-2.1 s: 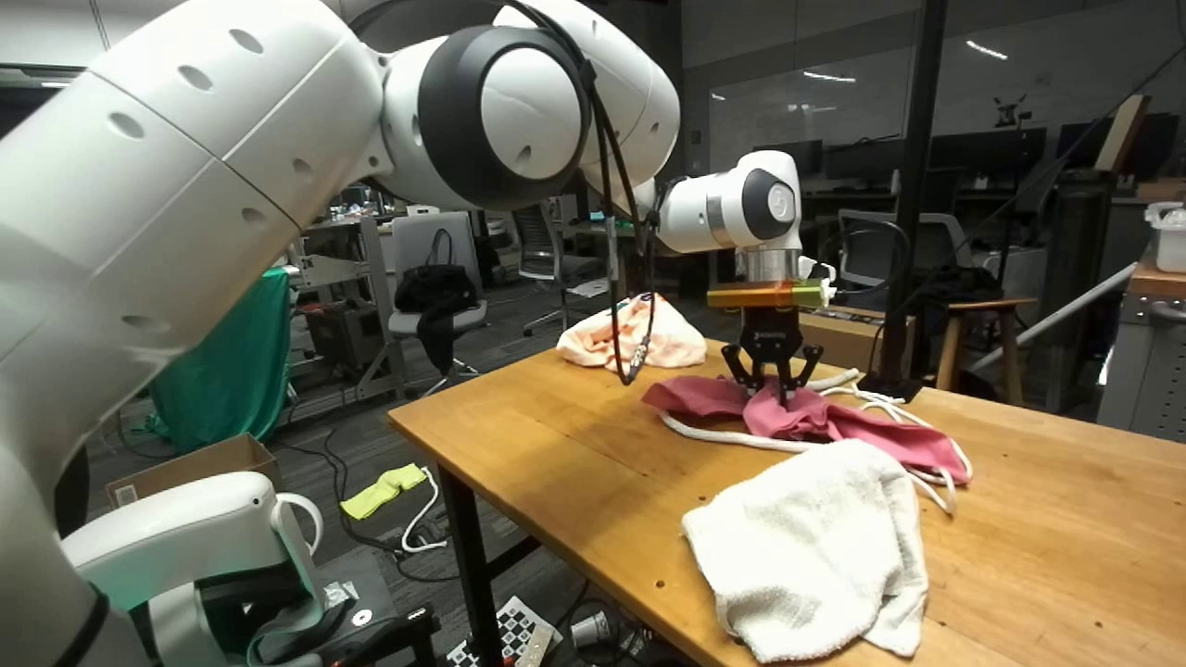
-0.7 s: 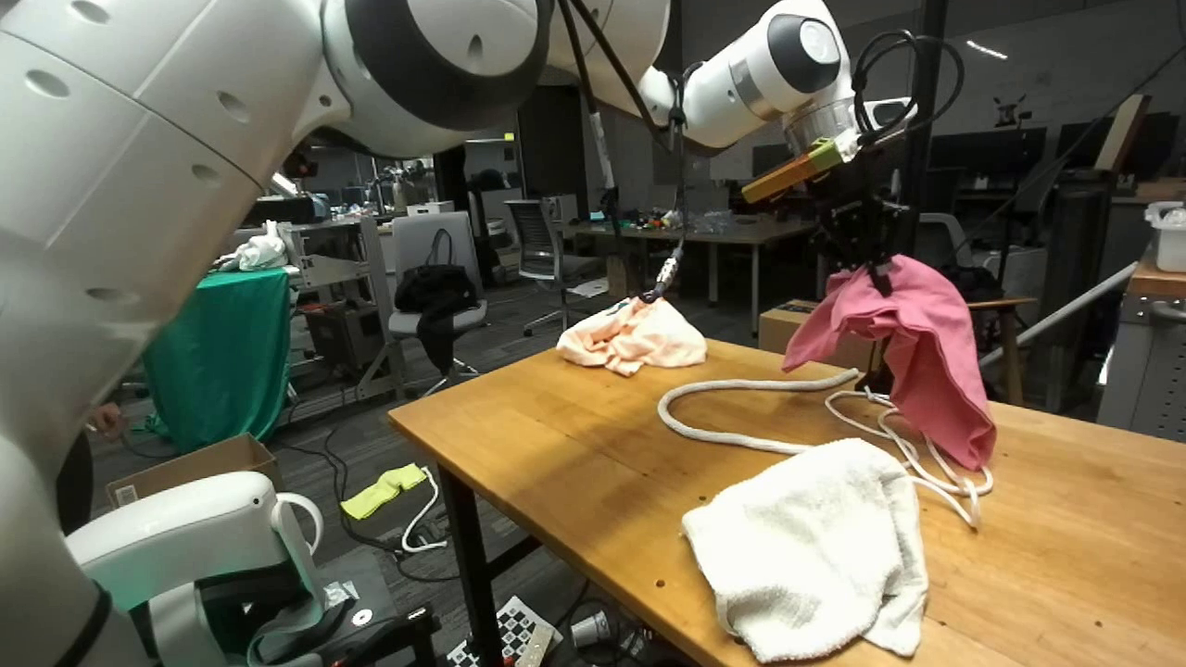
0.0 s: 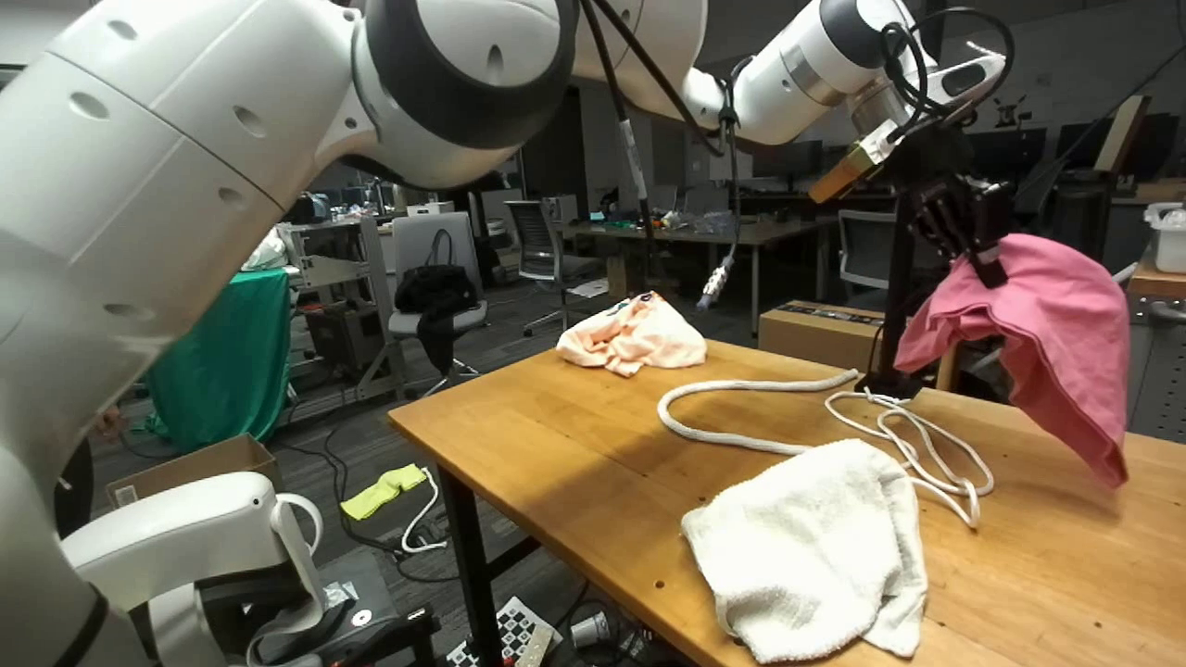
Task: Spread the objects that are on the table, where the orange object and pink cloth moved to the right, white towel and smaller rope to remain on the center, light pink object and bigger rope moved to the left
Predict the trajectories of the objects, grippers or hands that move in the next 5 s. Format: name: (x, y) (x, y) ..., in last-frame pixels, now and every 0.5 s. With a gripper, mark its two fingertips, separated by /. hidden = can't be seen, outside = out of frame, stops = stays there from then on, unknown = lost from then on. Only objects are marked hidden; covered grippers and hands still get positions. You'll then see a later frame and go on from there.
pink cloth: (1038, 337) (1114, 362) (1153, 380) (1143, 429) (1132, 478) (1123, 524) stops
gripper: (1001, 282)/(994, 284) (1078, 318)/(1073, 319) (1138, 344)/(1135, 343) (1143, 357)/(1132, 350) (1031, 344)/(1012, 341) (924, 329)/(891, 328) (885, 311)/(833, 315) (843, 308)/(781, 315) (810, 311)/(750, 315) (784, 341)/(725, 342) (754, 378)/(695, 375)

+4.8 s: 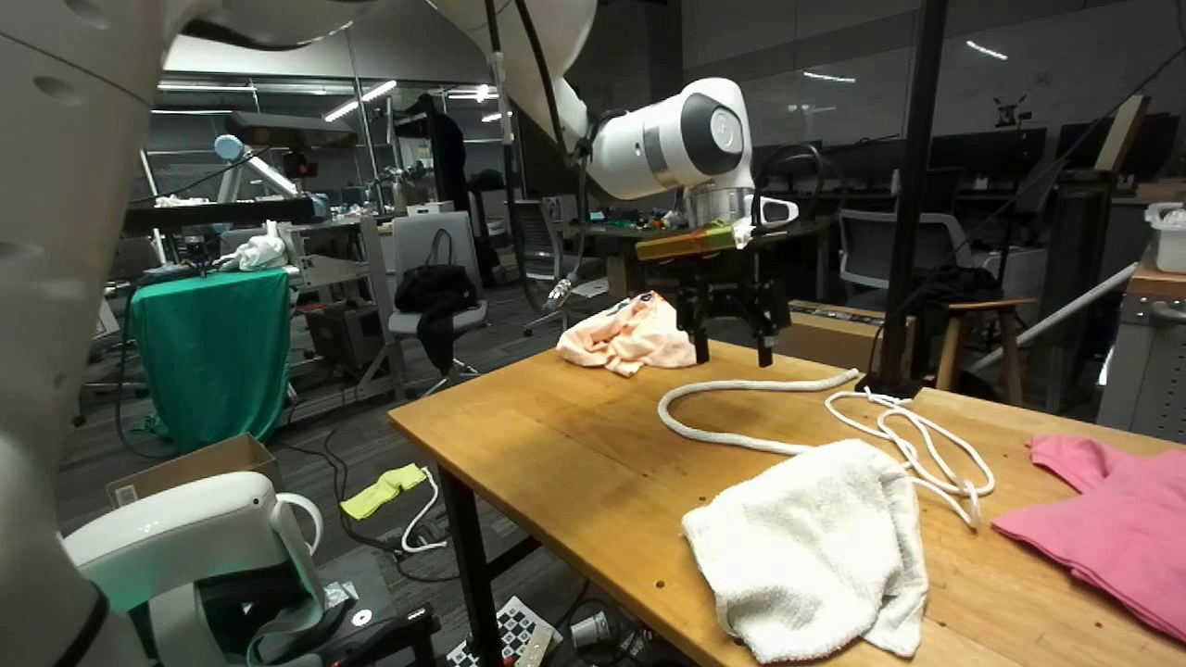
gripper: (766, 365)/(707, 363) (743, 389)/(685, 384) (727, 396)/(670, 391) (706, 390)/(646, 390) (707, 391)/(648, 399) (694, 387)/(637, 396) (682, 376)/(625, 379) (683, 388)/(625, 386) (683, 399)/(626, 398) (685, 412)/(629, 410) (685, 415)/(629, 413)

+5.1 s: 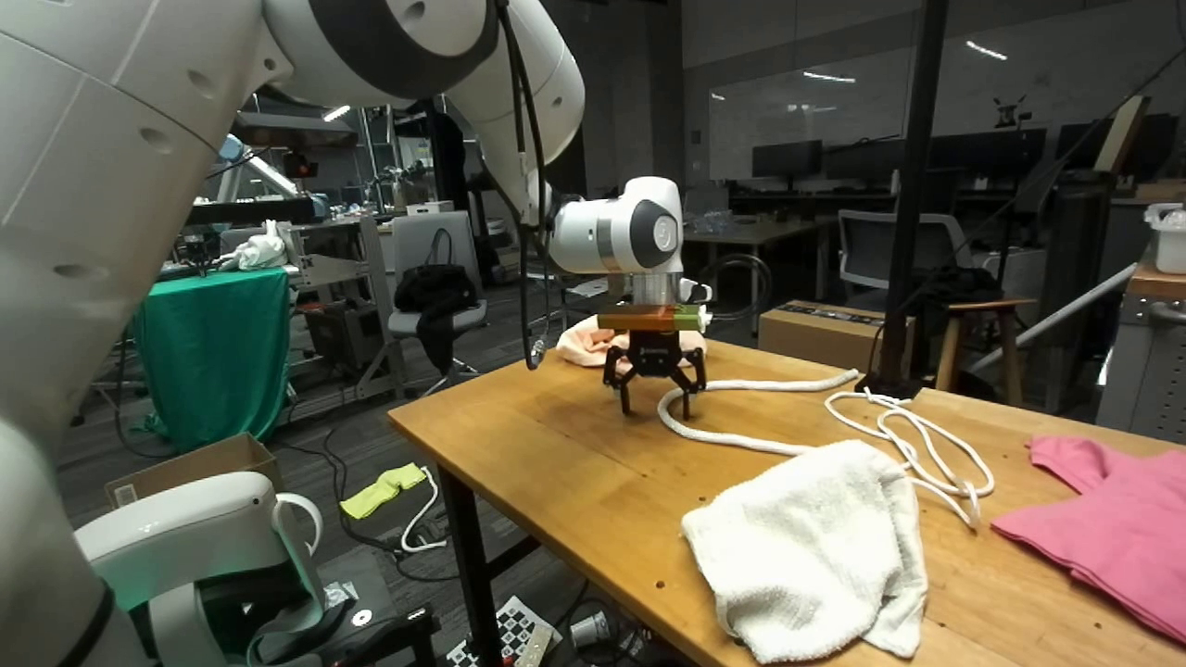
thick white rope: (739, 411) (730, 413) (720, 415) (693, 420) (658, 422) (628, 428) (599, 430) (574, 432) (550, 433) (541, 434) (534, 434)
gripper: (685, 415)/(629, 412) (678, 415)/(628, 412) (647, 414)/(629, 413) (619, 416)/(610, 415) (582, 421)/(573, 421) (554, 426)/(546, 426) (528, 426)/(520, 425) (494, 437)/(491, 436) (480, 433)/(480, 432) (473, 421)/(473, 420) (474, 412)/(462, 404)

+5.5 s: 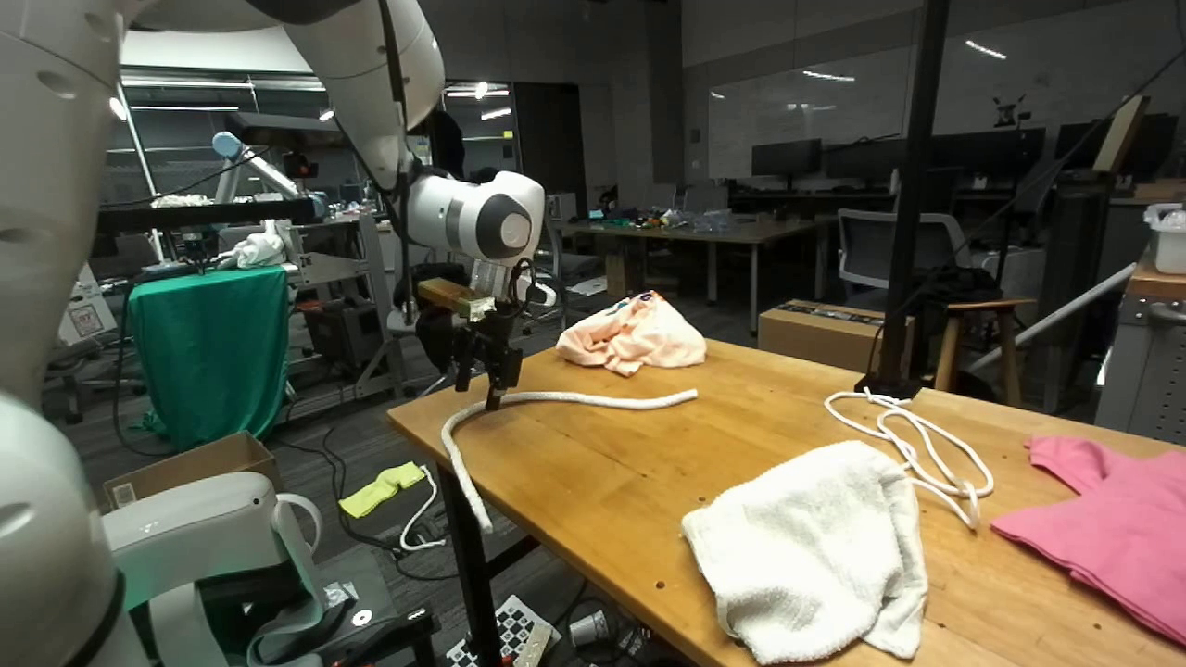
gripper: (491, 408)/(463, 391) (535, 366)/(502, 357) (622, 334)/(585, 332) (740, 320)/(695, 319) (838, 345)/(786, 336) (893, 389)/(827, 373) (917, 432)/(841, 413) (941, 457)/(861, 436) (965, 481)/(881, 455) (958, 480)/(894, 460) (927, 467)/(913, 463)

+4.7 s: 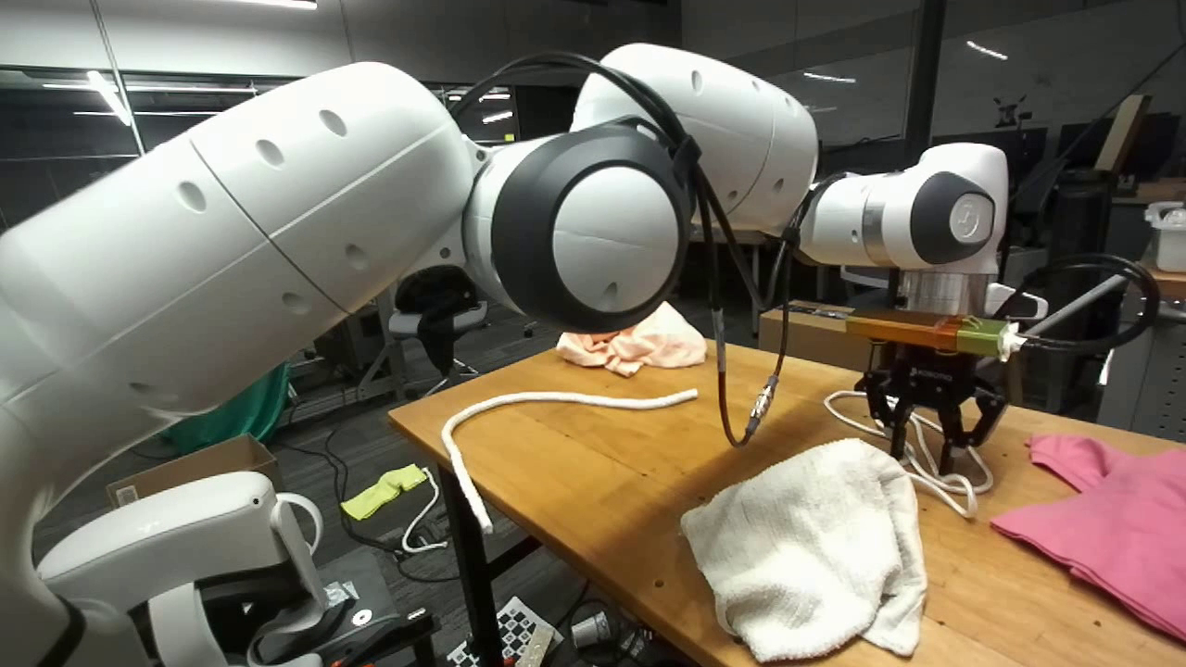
thin white rope: (921, 452) (915, 446) (901, 434) (882, 425) (850, 420) (808, 420) (783, 425) stops
gripper: (948, 476)/(901, 461) (919, 463)/(913, 461) (912, 445)/(907, 443) (898, 434)/(893, 433) (846, 433)/(842, 431) (774, 433)/(770, 431) (746, 434)/(736, 430) (734, 399)/(697, 390) (676, 317)/(628, 324) (636, 257)/(583, 269) (637, 248)/(574, 255)

